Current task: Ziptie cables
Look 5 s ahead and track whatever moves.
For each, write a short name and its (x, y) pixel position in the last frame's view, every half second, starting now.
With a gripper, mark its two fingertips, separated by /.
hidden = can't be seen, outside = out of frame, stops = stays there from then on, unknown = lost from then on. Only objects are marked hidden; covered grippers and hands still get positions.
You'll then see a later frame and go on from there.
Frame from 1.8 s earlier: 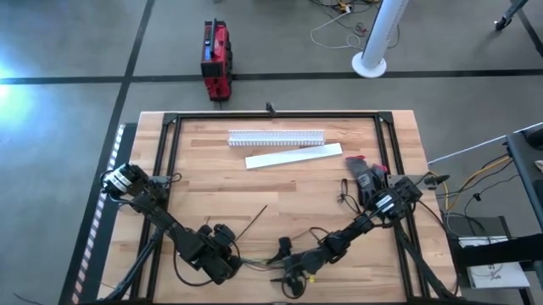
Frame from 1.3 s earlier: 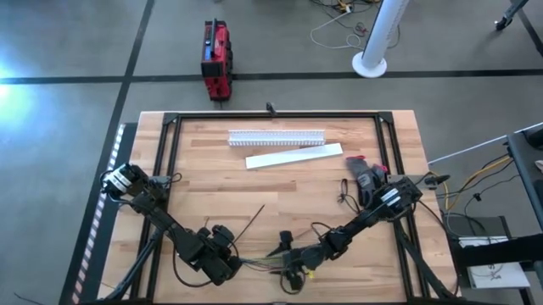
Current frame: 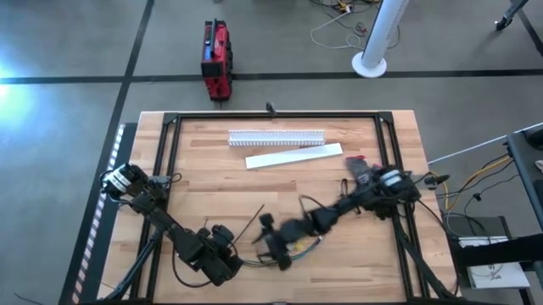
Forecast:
right gripper: (252, 243)/(257, 256) (234, 239)/(238, 246) (234, 239)/(237, 243) (242, 229)/(245, 232) (236, 234)/(241, 239) (232, 239)/(237, 245) (232, 243)/(235, 247) (234, 241)/(237, 244) (239, 236)/(242, 239) (239, 235)/(244, 240) (237, 235)/(244, 243)

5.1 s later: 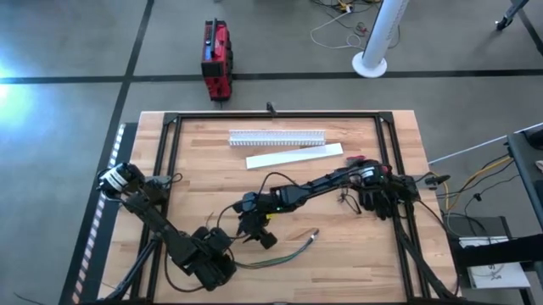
right gripper: (237, 235)/(243, 243) (225, 243)/(230, 249) (226, 243)/(230, 248) (227, 243)/(231, 247) (229, 243)/(231, 245) (231, 241)/(233, 244) (233, 240)/(235, 243) (235, 237)/(238, 239) (230, 238)/(235, 244) (233, 238)/(240, 247) (247, 236)/(255, 245)

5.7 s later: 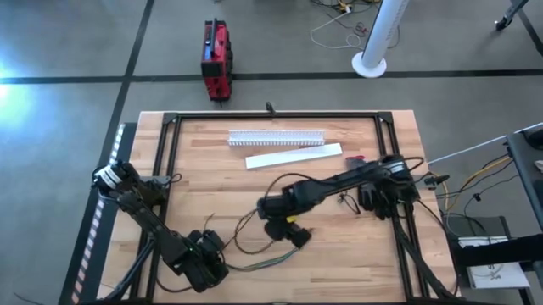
multicolored wire bundle: (248, 268) (247, 268) (246, 268) (246, 268) (246, 268) (246, 268) (246, 268) (246, 268) (246, 268) (246, 268) (242, 253)
white slotted cable duct: (277, 137) (277, 137) (277, 137) (277, 137) (277, 137) (274, 138) (263, 143) (268, 175) (270, 186) (267, 196) (266, 198)
left gripper: (210, 257)/(216, 252) (227, 238)/(235, 230) (243, 220)/(255, 208) (246, 190)/(253, 176) (248, 160)/(252, 144) (248, 147)/(248, 136) (240, 155)/(238, 143) (238, 184)/(238, 173) (241, 197)/(239, 185) (237, 208)/(235, 193) (234, 217)/(232, 203)
right gripper: (266, 233)/(276, 241) (281, 240)/(291, 249) (296, 247)/(305, 256) (295, 243)/(304, 253) (294, 239)/(303, 250) (294, 238)/(303, 249) (294, 239)/(304, 251) (296, 245)/(305, 255) (290, 242)/(299, 252) (290, 241)/(295, 247) (278, 224)/(282, 228)

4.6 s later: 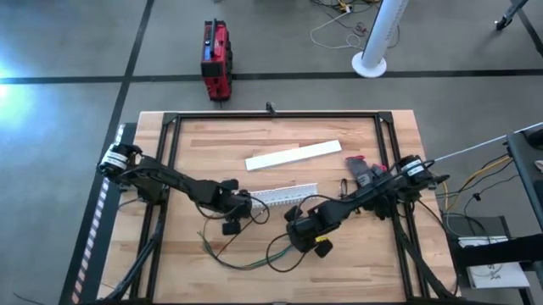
multicolored wire bundle: (246, 268) (241, 250) (236, 232) (230, 215) (221, 200) (212, 185) (201, 178) (190, 179) (193, 181) (208, 193) (223, 205)
black zip tie: (241, 231) (232, 235) (224, 238) (219, 234) (219, 221) (219, 208) (218, 202) (210, 208) (204, 208) (213, 197) (223, 186)
left gripper: (236, 210)/(234, 195) (233, 219)/(232, 205) (231, 228)/(229, 216) (227, 231)/(226, 220) (223, 227)/(221, 215) (218, 222)/(217, 210) (207, 221)/(207, 211) (196, 222)/(197, 216) (200, 218)/(200, 213) (203, 214)/(203, 210) (205, 211)/(206, 207)
right gripper: (290, 241)/(294, 246) (275, 220)/(278, 224) (261, 198)/(262, 201) (248, 179)/(249, 182) (239, 164)/(239, 168) (229, 149)/(229, 153) (216, 142)/(216, 146) (208, 143)/(209, 147) (219, 148)/(220, 152) (235, 168)/(237, 171) (252, 187)/(254, 191)

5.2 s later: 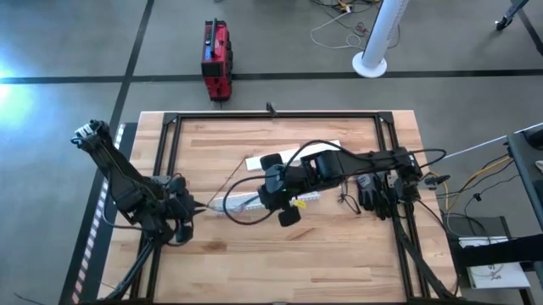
multicolored wire bundle: (229, 209) (243, 206) (251, 203) (253, 202) (255, 202) (255, 202) (255, 202) (255, 202) (253, 201) stops
black zip tie: (227, 181) (222, 175) (222, 173) (223, 173) (224, 173) (224, 173) (223, 173) (214, 175) (202, 181) (198, 186) (198, 186)
left gripper: (206, 209)/(207, 206) (213, 207)/(213, 203) (218, 204)/(217, 199) (220, 202)/(219, 198) (221, 200)/(220, 196) (228, 200)/(227, 193) (235, 202)/(234, 193) (226, 202)/(226, 198) (219, 202)/(220, 198) stops
right gripper: (258, 195)/(260, 198) (272, 194)/(274, 197) (280, 193)/(283, 196) (284, 192)/(286, 197) (283, 188)/(285, 198) (270, 188)/(272, 198) (257, 192)/(257, 199) (262, 197)/(262, 201) (263, 197)/(264, 202) (264, 197)/(264, 201) (267, 193)/(268, 198)

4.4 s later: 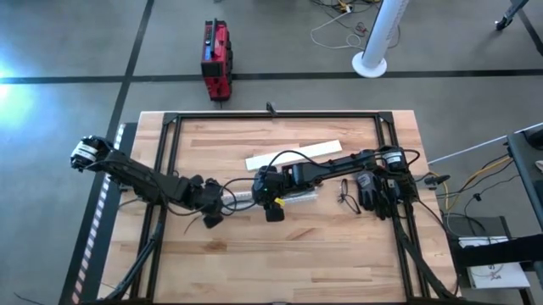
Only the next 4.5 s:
flat white duct cover: (294, 155) (294, 155) (294, 155) (294, 155) (294, 155) (294, 155) (301, 155) (310, 154) (314, 153) (313, 160)
left gripper: (217, 202)/(218, 198) (220, 201)/(220, 197) (222, 199)/(222, 195) (232, 196)/(231, 189) (249, 190)/(245, 184) (261, 186)/(257, 180) (255, 180)/(251, 176) (244, 177)/(241, 172) stops
right gripper: (263, 197)/(264, 202) (266, 194)/(266, 198) (272, 191)/(274, 195) (283, 185)/(284, 191) (292, 162)/(294, 173) (303, 147)/(306, 160) (315, 148)/(314, 161) (316, 149)/(313, 161) (311, 146)/(308, 158) (309, 154)/(308, 166)

